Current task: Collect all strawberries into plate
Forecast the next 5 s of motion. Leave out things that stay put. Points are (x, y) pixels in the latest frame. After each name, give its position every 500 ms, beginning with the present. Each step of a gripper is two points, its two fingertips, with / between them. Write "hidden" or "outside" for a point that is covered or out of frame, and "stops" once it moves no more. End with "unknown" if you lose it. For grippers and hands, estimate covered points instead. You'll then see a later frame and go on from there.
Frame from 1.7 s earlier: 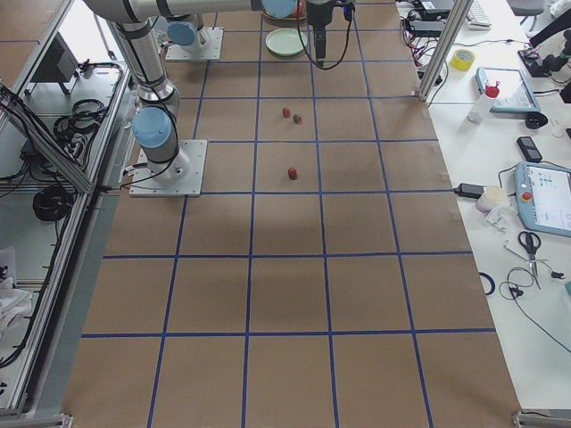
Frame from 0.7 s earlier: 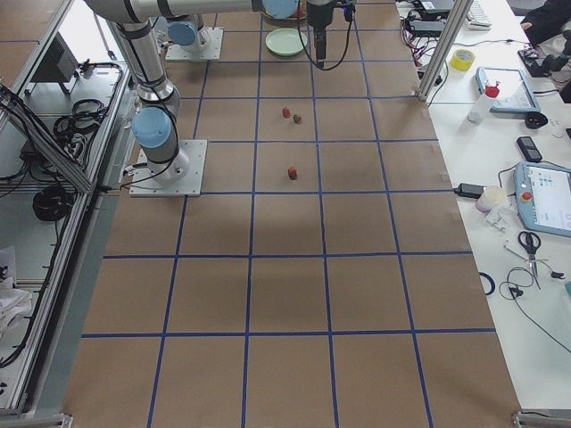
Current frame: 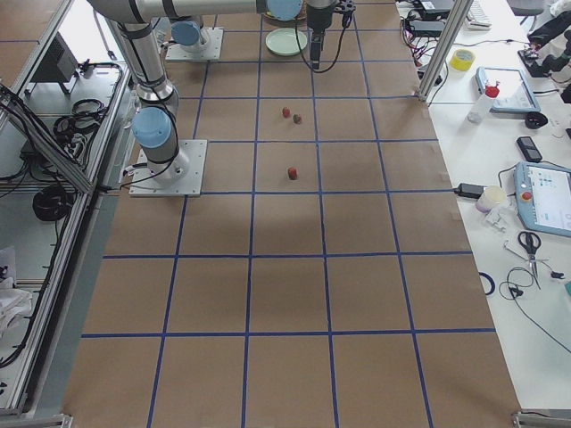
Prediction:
red strawberry: (285, 112) (285, 112) (285, 112) (285, 112) (287, 103) (289, 92) (290, 82) (289, 78) (288, 74) stops
robot's right gripper: (319, 51)/(316, 68) (313, 62)/(304, 75) (303, 90)/(291, 101) (291, 106)/(280, 116) (287, 110)/(282, 116) (292, 101)/(288, 105) (291, 76)/(288, 80) (291, 61)/(287, 65) (290, 60)/(282, 69) (299, 61)/(288, 73) (309, 82)/(303, 95)

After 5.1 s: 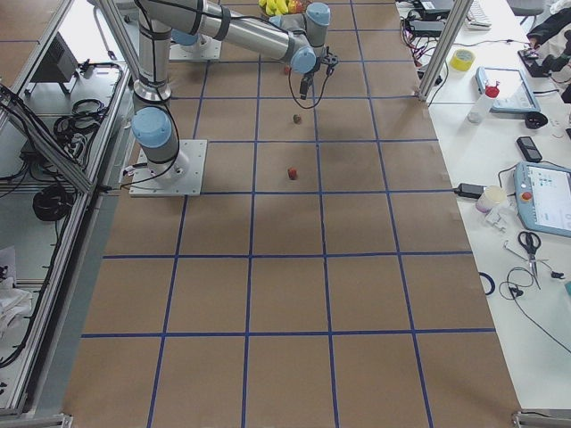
dark red strawberry: (297, 119) (297, 119) (298, 116) (300, 107) hidden hidden hidden (294, 78) hidden hidden hidden
robot's right gripper: (309, 84)/(303, 98) (299, 104)/(297, 119) (297, 111)/(296, 123) (300, 112)/(298, 118) (298, 82)/(295, 88) (293, 74)/(289, 79) (296, 71)/(289, 81) (304, 76)/(298, 92) (311, 101)/(306, 116) (308, 121)/(305, 137) (299, 142)/(298, 160)

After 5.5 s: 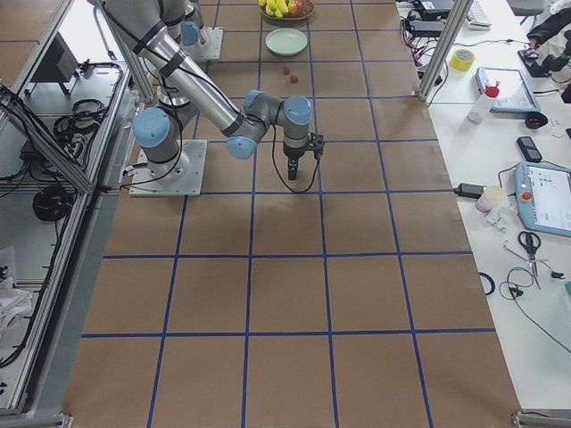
red strawberry: (293, 173) (293, 172) (294, 165) (298, 141) (302, 117) (302, 101) (299, 92) stops
robot's left gripper: outside outside outside outside outside outside outside outside outside/(296, 1) (293, 2)/(294, 13) (286, 29)/(290, 39)
robot's right gripper: (293, 159)/(292, 179) (291, 163)/(290, 177) (293, 165)/(292, 173) (297, 157)/(296, 165) (302, 122)/(300, 129) (305, 87)/(302, 92) (301, 82)/(298, 88) (304, 77)/(296, 90) (315, 82)/(308, 97) (326, 93)/(320, 110) (330, 60)/(326, 77)

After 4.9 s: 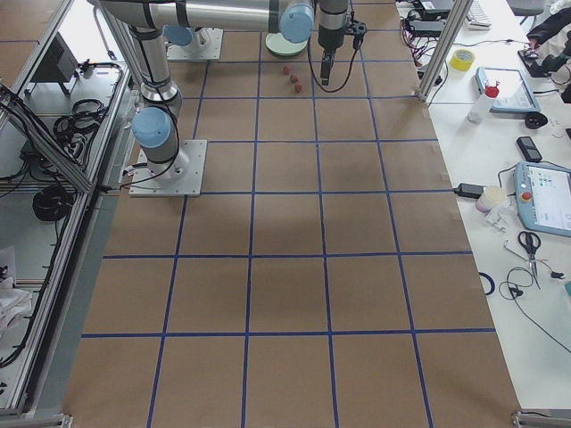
red strawberry: (286, 70) (286, 70) (286, 70) (286, 70) (286, 70) (287, 62) (290, 46) (292, 31) (287, 34) stops
robot's left gripper: (288, 25)/(290, 35) (281, 42)/(285, 53) (280, 52)/(285, 63) (283, 60)/(287, 69) (284, 66)/(287, 71) (291, 60)/(293, 63) (301, 30)/(302, 33) (290, 28)/(291, 31) (288, 24)/(290, 32) (292, 24)/(296, 33) (295, 37)/(300, 47)
robot's right gripper: (330, 65)/(326, 83) (327, 46)/(324, 64) (324, 43)/(323, 61) (327, 36)/(326, 54) stops

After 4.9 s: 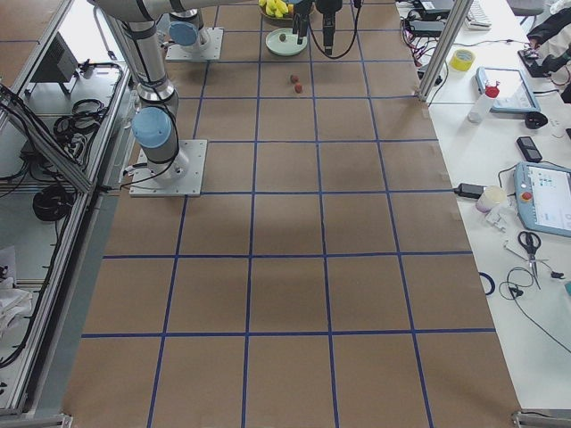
dark red strawberry: (294, 78) (294, 78) (294, 78) (294, 78) (295, 77) (301, 63) (305, 45) (297, 37) (295, 37) stops
robot's left gripper: (294, 34)/(299, 44) (295, 50)/(299, 60) (293, 61)/(296, 72) (291, 68)/(294, 78) (290, 74)/(292, 81) (300, 66)/(301, 70) (305, 36)/(305, 40) (295, 28)/(295, 32) (296, 23)/(297, 32) (301, 32)/(301, 43) (302, 47)/(302, 58)

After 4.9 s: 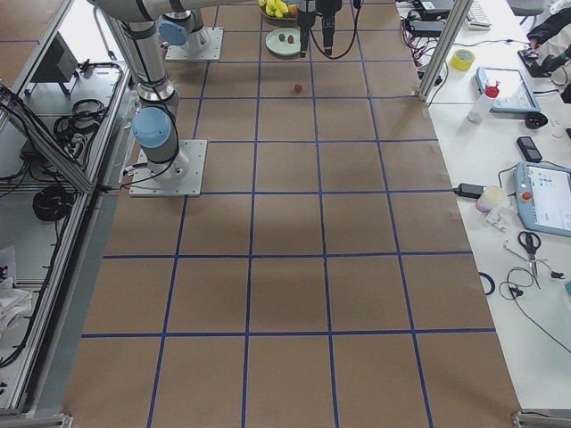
red strawberry: (298, 87) (298, 87) (299, 86) (301, 82) (303, 77) (305, 62) (304, 46) (301, 45) stops
robot's left gripper: (302, 44)/(303, 56) (302, 59)/(302, 70) (300, 74)/(299, 85) (298, 79)/(297, 90) (300, 82)/(300, 86) (306, 58)/(306, 61) (303, 40)/(302, 43) (297, 34)/(295, 38) (301, 21)/(298, 29) outside outside

